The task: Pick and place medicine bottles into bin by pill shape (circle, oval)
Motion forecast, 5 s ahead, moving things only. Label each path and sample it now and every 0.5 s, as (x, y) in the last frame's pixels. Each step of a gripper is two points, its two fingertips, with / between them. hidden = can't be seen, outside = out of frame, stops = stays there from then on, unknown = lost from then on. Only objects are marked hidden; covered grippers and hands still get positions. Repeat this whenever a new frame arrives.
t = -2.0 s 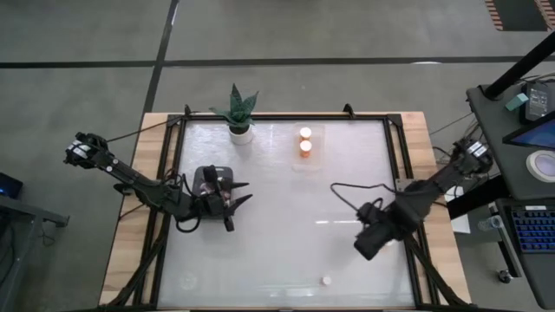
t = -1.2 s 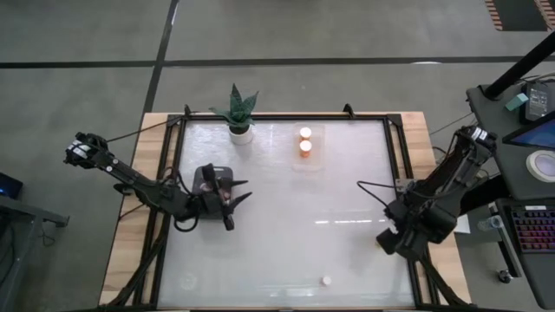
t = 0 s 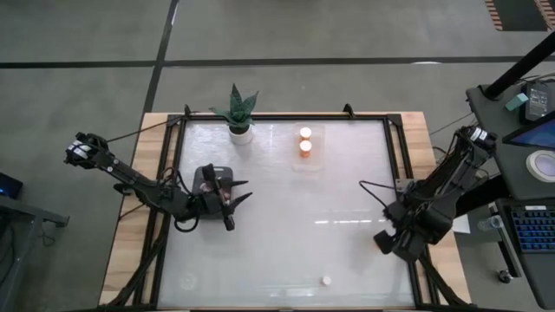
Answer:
orange pill bottle with white cap: (383, 243) hidden hidden hidden hidden hidden (334, 205) (326, 181) hidden hidden hidden
robot's right gripper: (385, 242)/(402, 232) (381, 247)/(398, 237) (378, 246)/(394, 236) (380, 245)/(391, 239) (380, 246)/(390, 240) (360, 237)/(370, 230) (335, 206)/(343, 198) (326, 180)/(333, 171) (318, 158)/(323, 148) (314, 150)/(319, 141) (311, 155)/(316, 145)

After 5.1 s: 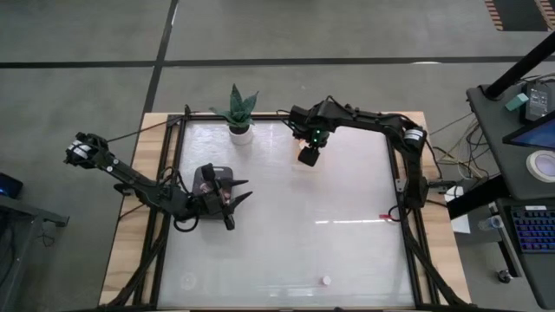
robot's left gripper: (248, 181)/(252, 191) (248, 181)/(252, 191) (248, 181)/(252, 191) (249, 181)/(252, 191) (266, 191)/(270, 201) (297, 214)/(300, 224) (319, 251)/(321, 261) (319, 259)/(320, 269) (330, 270)/(329, 287) stops
robot's right gripper: (311, 155)/(316, 146) (310, 156)/(316, 146) (316, 157)/(322, 145) (318, 182)/(321, 168) (332, 201)/(329, 184) (347, 199)/(342, 180) (357, 217)/(349, 199) stops

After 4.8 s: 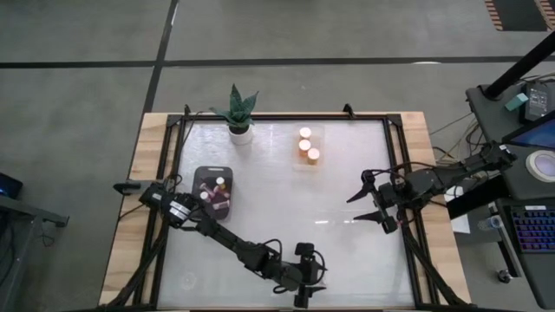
small clear bottle with white cap: (325, 281) (325, 281) (325, 281) hidden hidden hidden (219, 182) (224, 185) (227, 187) (227, 187) hidden
robot's left gripper: (327, 273)/(325, 289) (332, 272)/(330, 288) (331, 277)/(330, 284) (325, 266)/(325, 273) (287, 223)/(288, 230) (230, 183)/(234, 187) (220, 176)/(224, 179) (226, 179)/(230, 182) (226, 180)/(232, 184) (229, 183)/(235, 189) (233, 178)/(238, 185)
robot's right gripper: (354, 218)/(347, 203) (354, 218)/(347, 202) (354, 218)/(347, 202) (353, 214)/(347, 199) (352, 209)/(348, 192) (352, 207)/(349, 191) stops

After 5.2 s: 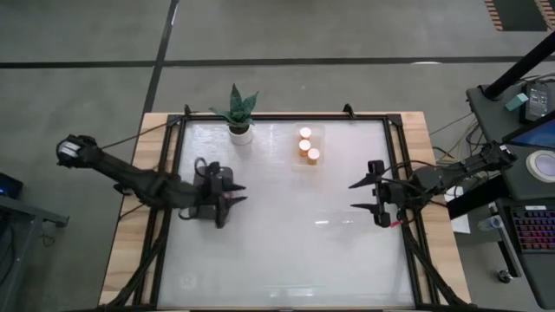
robot's left gripper: (245, 187)/(247, 194) (229, 173)/(229, 174) (223, 173)/(223, 173) (218, 173)/(218, 173) (216, 171)/(216, 171) (218, 173)/(218, 173) (220, 174)/(220, 174) stops
robot's right gripper: (351, 205)/(349, 189) (357, 203)/(355, 186) (366, 196)/(366, 179) (358, 188)/(360, 175) (355, 183)/(357, 173) (356, 177)/(356, 168) (353, 179)/(354, 171) (349, 186)/(350, 177) (349, 177)/(350, 169) stops

